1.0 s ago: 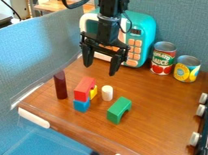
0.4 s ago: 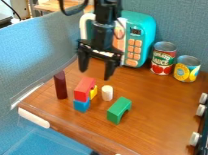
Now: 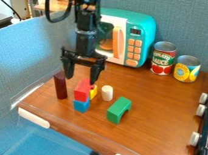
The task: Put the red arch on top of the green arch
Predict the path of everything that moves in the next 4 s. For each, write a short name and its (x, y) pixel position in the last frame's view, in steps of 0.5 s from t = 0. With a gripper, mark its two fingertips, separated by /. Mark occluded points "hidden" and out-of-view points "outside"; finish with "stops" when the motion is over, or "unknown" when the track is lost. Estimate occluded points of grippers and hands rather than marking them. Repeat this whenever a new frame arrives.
red arch block: (84, 89) (84, 89) (84, 86) (96, 84) (115, 86) (117, 94) (118, 99) stops
black robot gripper: (69, 79)/(92, 84) (72, 87)/(92, 92) (75, 86)/(92, 90) (87, 83)/(103, 89) (107, 84)/(123, 92) (108, 93)/(124, 100) (109, 98)/(125, 105) stops

